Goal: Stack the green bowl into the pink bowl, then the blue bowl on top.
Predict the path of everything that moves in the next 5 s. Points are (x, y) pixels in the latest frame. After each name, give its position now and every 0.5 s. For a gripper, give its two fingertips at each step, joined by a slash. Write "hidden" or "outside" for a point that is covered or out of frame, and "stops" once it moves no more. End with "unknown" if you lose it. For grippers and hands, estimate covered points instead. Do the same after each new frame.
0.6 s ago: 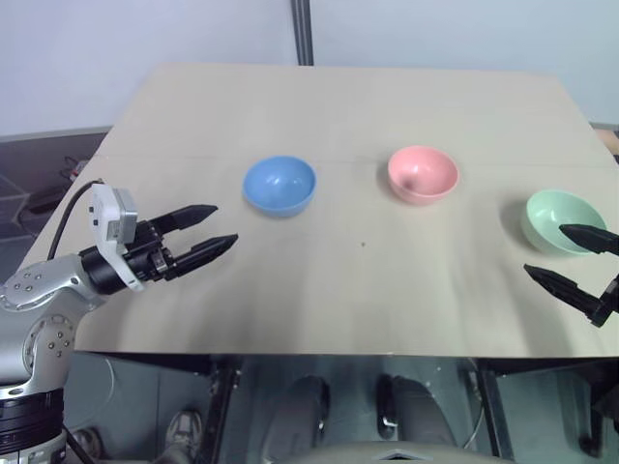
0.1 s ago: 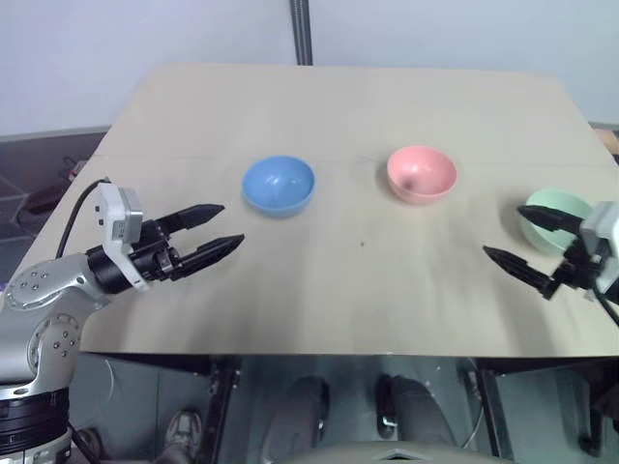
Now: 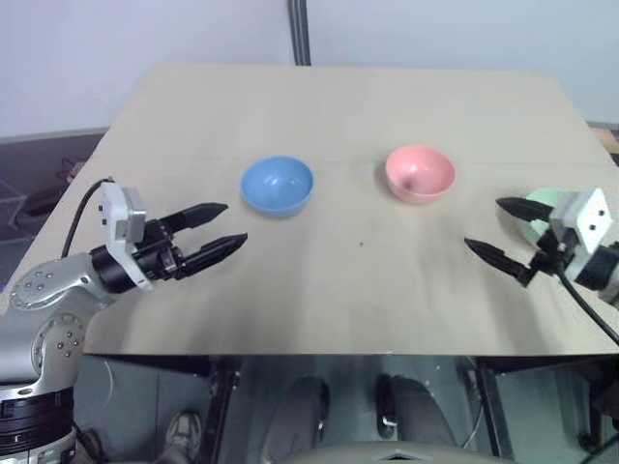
pink bowl: (420, 174) (399, 195) (377, 216) (363, 229) stops
green bowl: (558, 221) (554, 218) (549, 214) (547, 212) (549, 212) (550, 212) (471, 200) (373, 188) (360, 218) (360, 224) (360, 227)
blue bowl: (277, 186) (273, 186) (268, 186) (266, 187) (266, 187) (266, 187) (266, 187) (266, 187) (267, 183) (267, 178) (285, 173)
left gripper: (228, 206)/(248, 235) (235, 207)/(255, 236) (242, 207)/(262, 238) (250, 211)/(268, 243) (259, 221)/(270, 260) (269, 232)/(273, 277) (264, 229)/(271, 271) (256, 217)/(271, 250) (259, 206)/(273, 230) (269, 198)/(277, 216) (284, 192)/(293, 209)
right gripper: (496, 200)/(464, 240) (444, 221)/(422, 250) (391, 242)/(379, 261) (373, 251)/(369, 264) (454, 232)/(446, 244) (535, 213)/(522, 224) (456, 211)/(446, 221) (361, 215)/(350, 226) (360, 210)/(348, 232) (383, 185)/(362, 214) (409, 174)/(381, 207)

